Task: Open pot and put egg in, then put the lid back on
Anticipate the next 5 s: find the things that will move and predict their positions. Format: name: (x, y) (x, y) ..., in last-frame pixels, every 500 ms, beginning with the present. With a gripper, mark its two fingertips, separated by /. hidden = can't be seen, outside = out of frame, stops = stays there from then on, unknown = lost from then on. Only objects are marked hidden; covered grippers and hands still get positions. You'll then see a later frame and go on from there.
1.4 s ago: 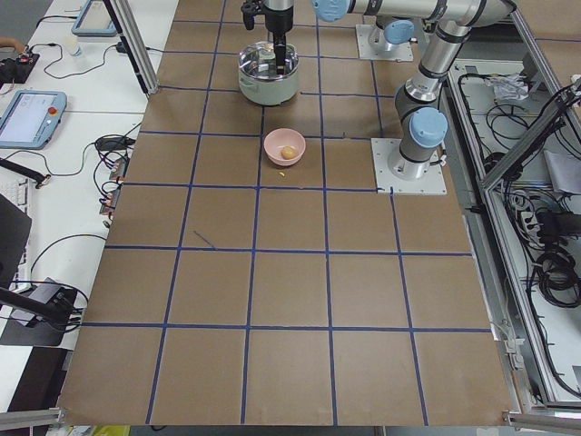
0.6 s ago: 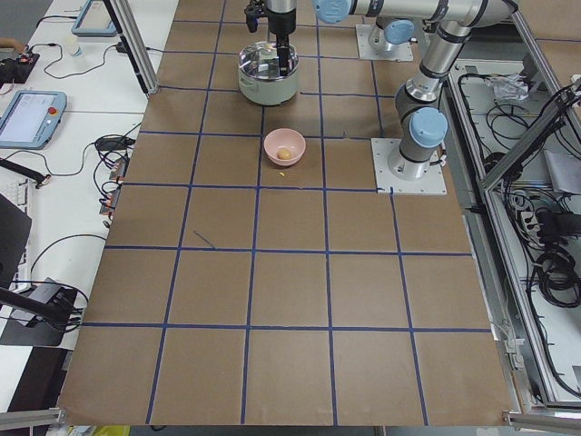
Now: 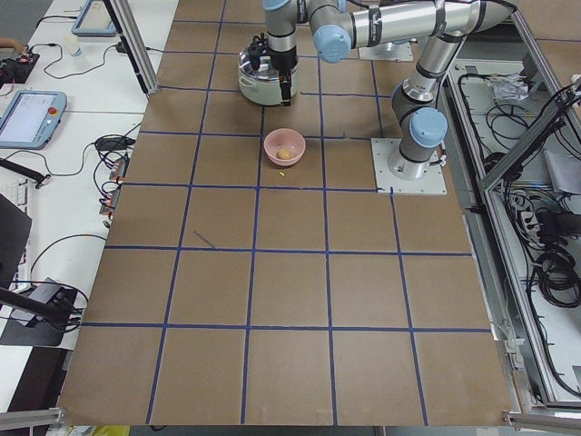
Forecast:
glass pot lid: (268, 58) (268, 58) (268, 58) (267, 58) (267, 58) (266, 57) (261, 42) (256, 27) (254, 16) (253, 8) (252, 0)
right gripper: (286, 106)/(286, 102) (281, 124)/(282, 118) (277, 141)/(279, 135) (275, 151)/(280, 144) (277, 152)/(287, 144) (280, 154)/(293, 144) stops
left gripper: (270, 48)/(270, 43) (268, 50)/(268, 44) (266, 51)/(267, 45) (265, 52)/(266, 46) (265, 52)/(266, 47) (265, 52)/(266, 47) (259, 36)/(260, 31) (253, 20)/(254, 16) outside outside outside

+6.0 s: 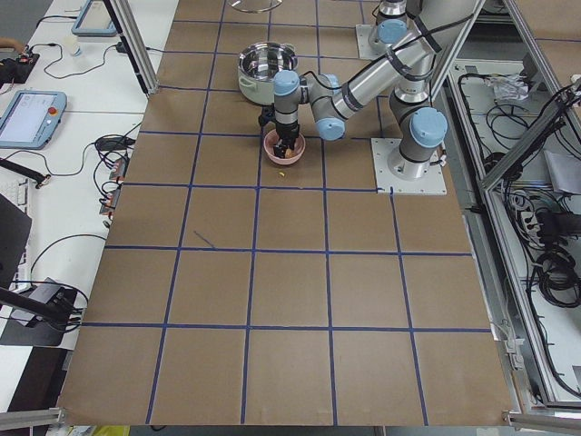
brown egg: (288, 153) (287, 152) (286, 151) (286, 147) (286, 144) (279, 125) (271, 105) (269, 88) (267, 71) (268, 69) hidden
right gripper: (281, 157)/(290, 149) (282, 157)/(290, 149) (282, 155)/(290, 148) (283, 152)/(290, 145) (283, 149)/(290, 142) (276, 131)/(282, 124) (269, 110)/(274, 104) (268, 92)/(271, 86) (267, 74)/(269, 69) stops

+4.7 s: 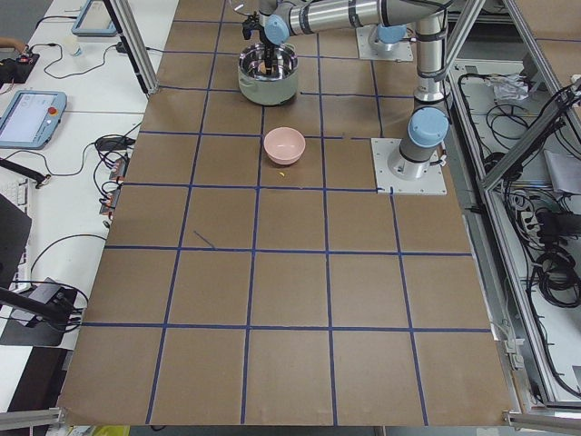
glass pot lid: (259, 1) (260, 2) (261, 12) (262, 24) (263, 36) (265, 43) (267, 49) (269, 54) stops
right gripper: (269, 74)/(270, 70) (266, 68)/(269, 61) (271, 68)/(273, 61) (276, 68)/(277, 63) (281, 69)/(282, 64) stops
left gripper: outside outside outside outside (261, 30)/(261, 25) (262, 35)/(262, 30) (264, 41)/(264, 36) (266, 47)/(266, 42) stops

